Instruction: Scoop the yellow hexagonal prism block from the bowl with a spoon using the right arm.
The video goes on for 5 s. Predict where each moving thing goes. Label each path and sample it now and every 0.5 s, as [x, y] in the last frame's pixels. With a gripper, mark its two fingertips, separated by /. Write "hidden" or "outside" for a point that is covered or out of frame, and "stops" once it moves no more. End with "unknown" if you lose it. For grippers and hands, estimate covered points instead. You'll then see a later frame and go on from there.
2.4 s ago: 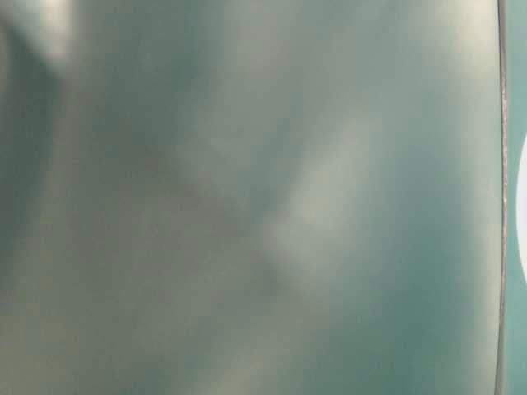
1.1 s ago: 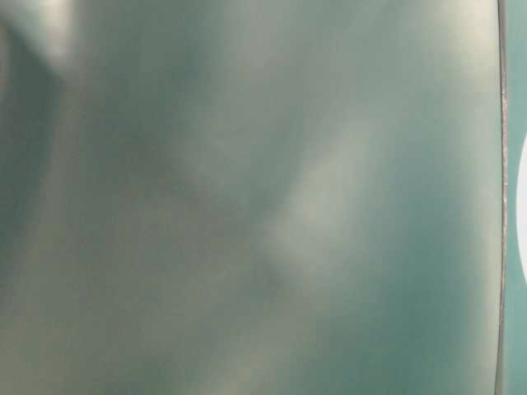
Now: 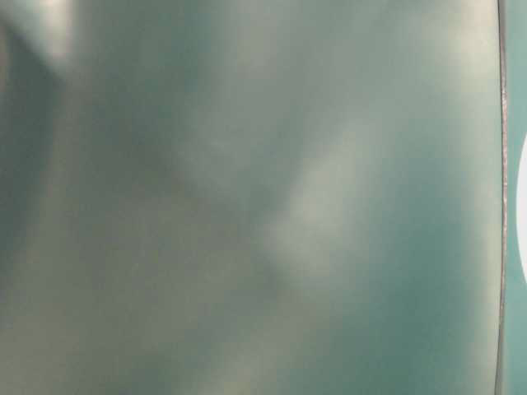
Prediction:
red plastic spoon: hidden [463, 94] [472, 97] [486, 102] [486, 116] [498, 103] [502, 98] [502, 112] [502, 126] [501, 141] [498, 153]
robot's right gripper: outside [412, 16]/[422, 33] [427, 42]/[433, 52] [449, 98]/[445, 101] [455, 113]/[450, 113] [491, 123]/[482, 121] [512, 126]/[501, 124] outside/[515, 124] outside/[523, 152] [524, 193]/[511, 184] [510, 199]/[499, 189]

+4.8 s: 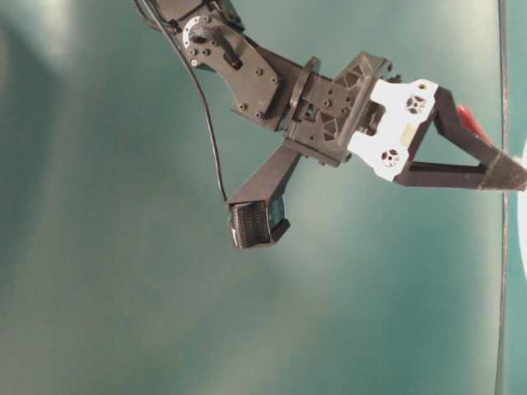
red plastic spoon: [499, 151] [497, 156] [483, 165] [482, 121] [490, 101] [497, 105] [497, 127] [507, 117] [518, 107] stops
robot's right gripper: [516, 198]/[505, 188] [507, 203]/[497, 193] [429, 157]/[431, 146] [432, 118]/[433, 103] [488, 108]/[481, 94] [525, 145]/[516, 127] [522, 181]/[512, 161] [420, 177]/[421, 166] [424, 127]/[424, 120] [430, 123]/[427, 117] [436, 136]/[425, 142]

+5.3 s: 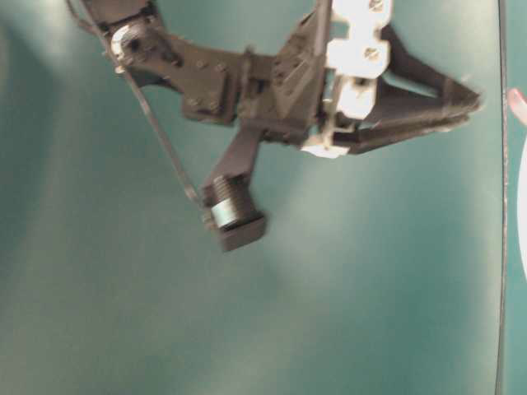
red plastic spoon: [520, 108] [520, 108] [520, 110] [521, 113] [517, 126] [504, 127] [496, 133] [483, 145] [478, 76] hidden hidden
robot's right gripper: [482, 103]/[450, 135] outside/[473, 135] outside/[488, 146] outside/[500, 148] outside/[508, 134] [490, 94]/[461, 124] [478, 96]/[454, 122] [416, 98]/[394, 123] [390, 7]/[373, 34] outside outside

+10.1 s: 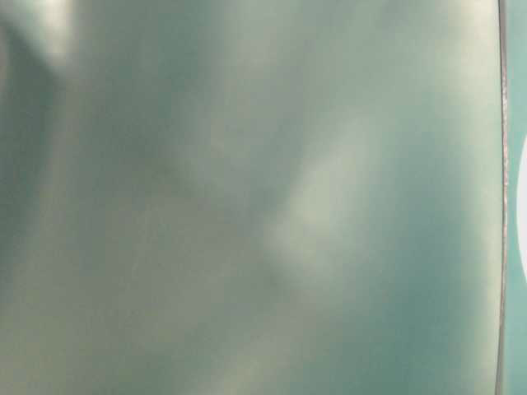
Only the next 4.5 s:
red plastic spoon: hidden hidden hidden hidden hidden hidden hidden hidden [522, 14] [501, 66]
robot's right gripper: outside outside outside outside outside outside outside outside outside [449, 43]/[452, 52]

